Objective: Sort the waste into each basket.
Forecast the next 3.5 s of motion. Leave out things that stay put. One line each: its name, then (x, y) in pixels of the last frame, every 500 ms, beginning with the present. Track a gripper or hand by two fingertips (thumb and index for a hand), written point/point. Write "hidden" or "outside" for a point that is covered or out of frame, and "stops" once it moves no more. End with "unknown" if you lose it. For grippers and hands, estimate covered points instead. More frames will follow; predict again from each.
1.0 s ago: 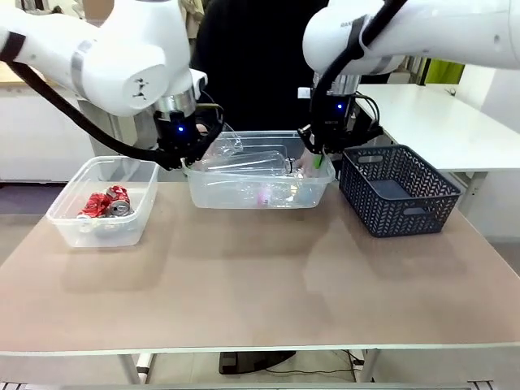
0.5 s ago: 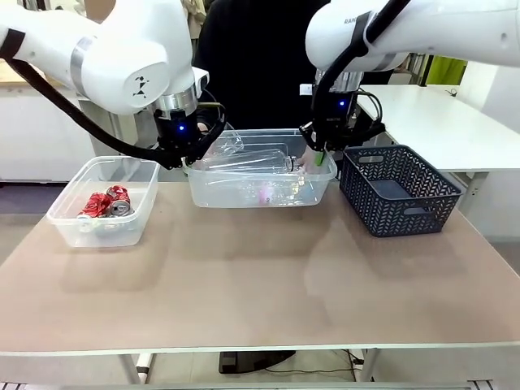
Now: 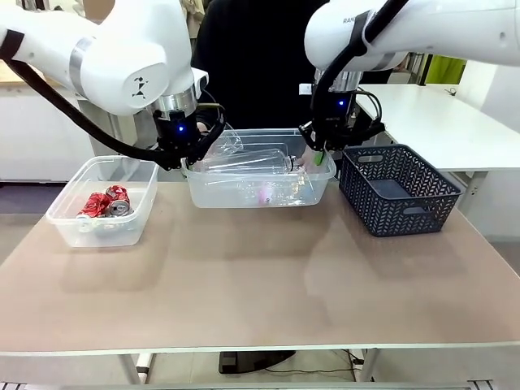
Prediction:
large clear plastic bin: (259, 168) (259, 169) (258, 167) (259, 165) (260, 163) (256, 165) (222, 184) (196, 199)
clear plastic cup: (222, 149) (221, 149) (219, 148) (220, 145) (224, 143) (229, 145) (224, 160) (219, 171)
clear plastic bottle: (250, 163) (253, 163) (252, 162) (253, 160) (256, 159) (254, 162) (222, 180) (197, 195)
hand on the left: (206, 130)/(197, 150) (206, 131)/(197, 151) (206, 130)/(198, 149) (211, 127)/(202, 146) (218, 124)/(207, 142) (226, 125)/(214, 142) (227, 139)/(212, 153) (228, 149)/(210, 162)
hand on the right: (321, 138)/(309, 164) (323, 140)/(310, 163) (327, 141)/(310, 163) (329, 140)/(311, 161) (330, 140)/(312, 161) (332, 140)/(316, 159) (337, 135)/(331, 148) (341, 131)/(342, 139)
robot's left gripper: (201, 170)/(174, 177) (210, 160)/(172, 170) (204, 141)/(165, 155) (204, 142)/(165, 157) (204, 142)/(165, 157) (201, 153)/(159, 168) (172, 187)/(127, 198) (143, 179)/(114, 208)
robot's right gripper: (326, 162)/(312, 163) (327, 152)/(309, 153) (342, 140)/(308, 141) (345, 142)/(310, 143) (345, 142)/(310, 143) (367, 147)/(327, 147) (398, 171)/(354, 169) (400, 183)/(371, 160)

